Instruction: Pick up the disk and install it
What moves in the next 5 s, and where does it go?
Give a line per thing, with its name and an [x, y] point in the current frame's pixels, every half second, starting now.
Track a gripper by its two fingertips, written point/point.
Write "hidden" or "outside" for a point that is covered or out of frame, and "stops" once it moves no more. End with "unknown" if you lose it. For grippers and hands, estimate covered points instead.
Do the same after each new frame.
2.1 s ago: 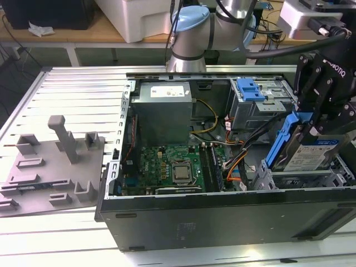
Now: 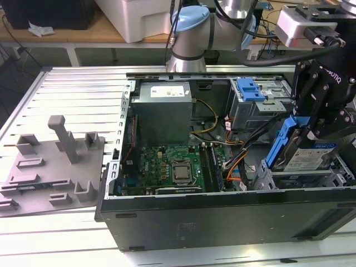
hard disk in blue caddy: [305, 150] [300, 159] [294, 168] [289, 177] stops
gripper: [295, 131]/[303, 144] [295, 129]/[304, 145] [295, 129]/[304, 145] [295, 129]/[304, 145] [295, 129]/[304, 146] [293, 127]/[303, 143] [293, 125]/[303, 140] [297, 123]/[307, 137] [304, 126]/[315, 138] [309, 127]/[321, 139] [310, 127]/[319, 139]

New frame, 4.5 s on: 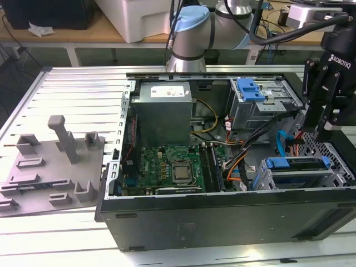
gripper: [309, 127]/[321, 139] [310, 127]/[319, 139] [312, 127]/[321, 139] [314, 128]/[323, 139] [316, 128]/[326, 138] [318, 128]/[328, 138] [316, 126]/[325, 135] [312, 122]/[320, 131] [308, 119]/[315, 126] [305, 117]/[312, 124] [305, 116]/[312, 122]

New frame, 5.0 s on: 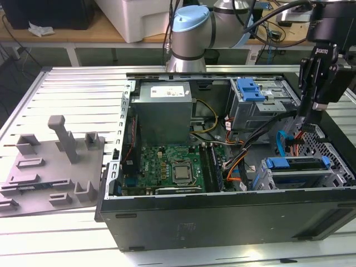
gripper: [305, 116]/[312, 122] [306, 116]/[313, 122] [307, 116]/[314, 120] [307, 115]/[313, 119] [304, 115]/[309, 118] [300, 114]/[305, 117] [302, 115]/[307, 118] [302, 116]/[307, 119] [304, 117]/[308, 120] stops

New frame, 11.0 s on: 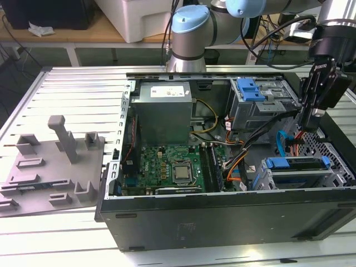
gripper: [306, 126]/[312, 128] [307, 127]/[311, 128] [308, 127]/[310, 128] [308, 128]/[310, 128] [305, 128]/[307, 128] [304, 129]/[306, 129] [303, 129]/[305, 130] [302, 131]/[304, 131] [302, 132]/[303, 133] [301, 134]/[303, 135] [300, 136]/[302, 137]

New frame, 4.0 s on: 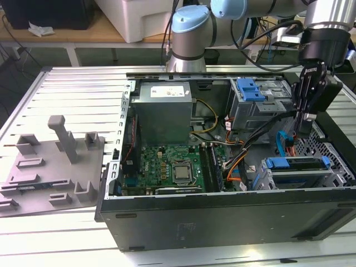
gripper: [302, 132]/[303, 133] [301, 134]/[303, 135] [300, 136]/[302, 137] [303, 136]/[304, 137] [303, 137]/[304, 138] [303, 137]/[304, 138] [304, 137]/[306, 138] [306, 137]/[308, 138] [307, 137]/[308, 138] [307, 138]/[308, 140] [307, 140]/[309, 141]

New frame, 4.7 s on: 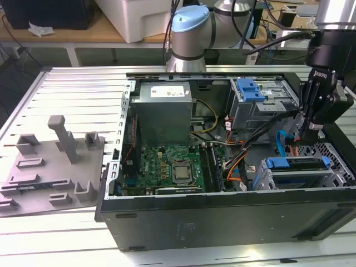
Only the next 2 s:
gripper: [307, 139]/[309, 140] [307, 141]/[309, 143] [308, 144]/[309, 146] [308, 146]/[310, 148] [308, 146]/[310, 149]

